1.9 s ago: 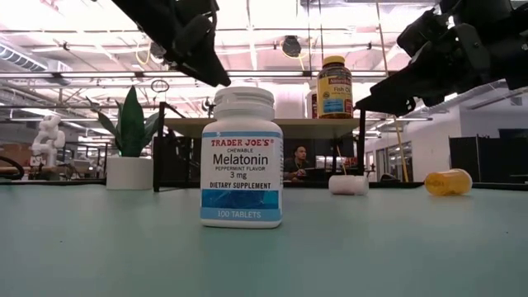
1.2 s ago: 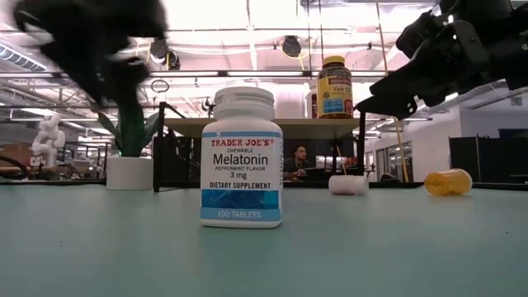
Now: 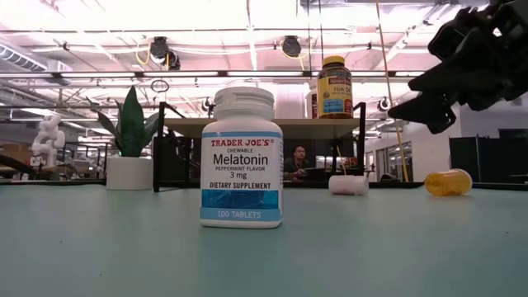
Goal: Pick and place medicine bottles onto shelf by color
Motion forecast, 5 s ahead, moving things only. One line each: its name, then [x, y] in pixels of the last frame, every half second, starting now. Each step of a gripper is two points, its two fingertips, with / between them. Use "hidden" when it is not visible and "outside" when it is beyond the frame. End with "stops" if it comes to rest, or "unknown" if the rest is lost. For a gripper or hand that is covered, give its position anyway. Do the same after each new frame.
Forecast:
white melatonin bottle: [242, 158] [242, 158] [242, 158] [242, 158] [242, 158] [242, 158] [242, 157] [242, 157] [242, 157] [265, 157] [297, 159]
green-labelled gummy jar: hidden hidden hidden [37, 135] [48, 137] [60, 140] [82, 124] [120, 83] [158, 41] [201, 34] [239, 45]
robot's left gripper: outside outside outside [114, 148]/[95, 146] [125, 155]/[111, 150] [95, 159]/[78, 150] [75, 161]/[58, 158] [104, 142]/[79, 140] [183, 54]/[137, 24] [230, 68]/[193, 38] [249, 91]/[227, 70]
robot's right gripper: [407, 86]/[390, 113] [406, 80]/[388, 108] [405, 77]/[388, 106] [405, 74]/[387, 103] [405, 74]/[387, 103] [404, 75]/[386, 103] [402, 75]/[386, 104] [397, 33]/[374, 68] outside outside outside/[202, 24]

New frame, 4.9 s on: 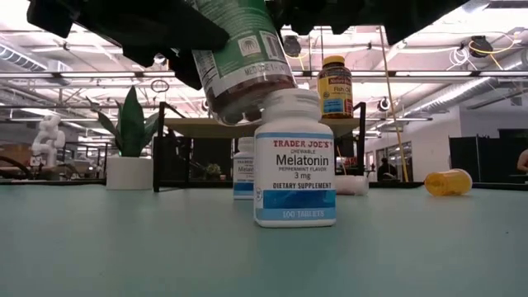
white melatonin bottle: [295, 158] [305, 160] [343, 160] [351, 159] stops
green-labelled gummy jar: [238, 45] [243, 45] [278, 12] [266, 1] [250, 0] [233, 1] [236, 13] [237, 36] [232, 49] [233, 52] [236, 47]
robot's left gripper: [248, 89]/[223, 65] [249, 95]/[229, 71] [272, 37]/outside [266, 44]/outside [271, 22]/outside [268, 20]/outside [264, 64]/[254, 42] [225, 66]/[243, 65] [222, 81]/[243, 84] [223, 81]/[244, 84] [233, 83]/[252, 81]
robot's right gripper: outside/[196, 16] outside/[209, 28] outside outside outside outside outside outside outside/[257, 18] [233, 13]/[250, 36] [241, 5]/[248, 23]

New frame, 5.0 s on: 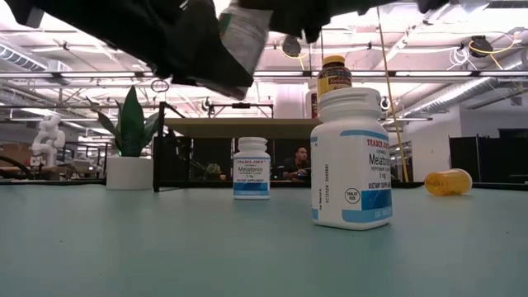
green-labelled gummy jar: [236, 47] [253, 30] [270, 13] [274, 20] [271, 8] [278, 12] [278, 14] [279, 11] stops
robot's left gripper: [233, 83]/[252, 81] [266, 51]/[266, 12] [281, 45]/outside [273, 59]/[278, 30] [273, 23]/outside [278, 35]/[290, 7] [278, 32]/[292, 4] stops
robot's right gripper: [241, 5]/[248, 23] outside outside outside outside [290, 6]/[284, 38] [282, 9]/[278, 42] [301, 9]/[293, 36] [286, 9]/[282, 41] [283, 13]/[281, 46] outside/[291, 38]

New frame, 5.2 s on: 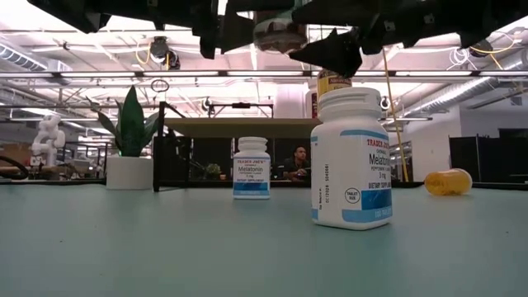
green-labelled gummy jar: [280, 8] [281, 7] [279, 15] [277, 23] [276, 32] [277, 34] [269, 44] [274, 69] [283, 91] [286, 102] [286, 102]
robot's left gripper: [279, 29]/[293, 2] [280, 25]/outside [279, 27]/outside [277, 24]/outside [276, 14]/outside [279, 1]/outside [268, 9]/outside [272, 58]/[283, 53] [293, 80]/[304, 76] [286, 93]/[298, 89] [284, 89]/[300, 86]
robot's right gripper: [292, 17]/[289, 54] [287, 8]/[286, 48] [279, 15]/[279, 47] [284, 52]/[282, 71] [285, 64]/[284, 81] [286, 60]/[283, 79] [311, 41]/[304, 72] outside/[366, 29] [378, 1]/[367, 42] stops

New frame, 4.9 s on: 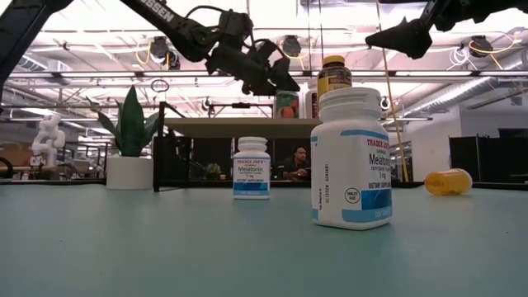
green caffeine bottle: hidden hidden hidden hidden hidden [3, 163] [88, 77] [185, 8] [221, 0] [236, 0] [252, 28]
robot's left gripper: [284, 93]/[300, 90] [261, 46]/[273, 38] [125, 60]/[128, 46] outside outside outside [114, 117]/[92, 83] outside outside outside [255, 38]/[259, 3]
robot's right gripper: [377, 0]/[366, 41] [378, 5]/[367, 45] [378, 10]/[368, 51] [378, 9]/[369, 53] [378, 8]/[369, 53] [367, 8]/[358, 53] outside/[317, 55] outside/[298, 63] outside/[278, 60] outside/[277, 51] [298, 31]/[293, 19]

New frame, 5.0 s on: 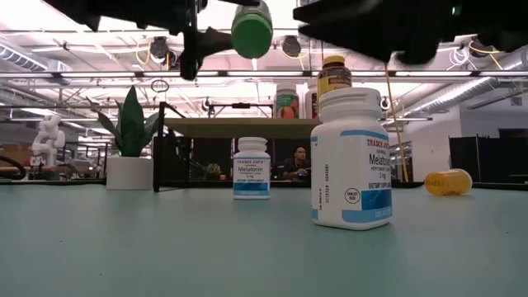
green caffeine bottle: [252, 28] [248, 18] [249, 18] [249, 17] [254, 12] [285, 14] [296, 22] [283, 23] [279, 24] [276, 29] [272, 35]
robot's left gripper: [255, 38]/[259, 3] [255, 35]/outside [255, 34]/outside [256, 35]/outside [255, 41]/outside outside outside outside outside outside [278, 26]/[285, 16]
robot's right gripper: [298, 31]/[293, 19] [297, 68]/outside [256, 60]/outside [251, 40]/[246, 3] [252, 32]/outside [282, 3]/outside outside/[284, 20] [282, 3]/[269, 25] [283, 2]/[269, 24] outside/[269, 24] outside

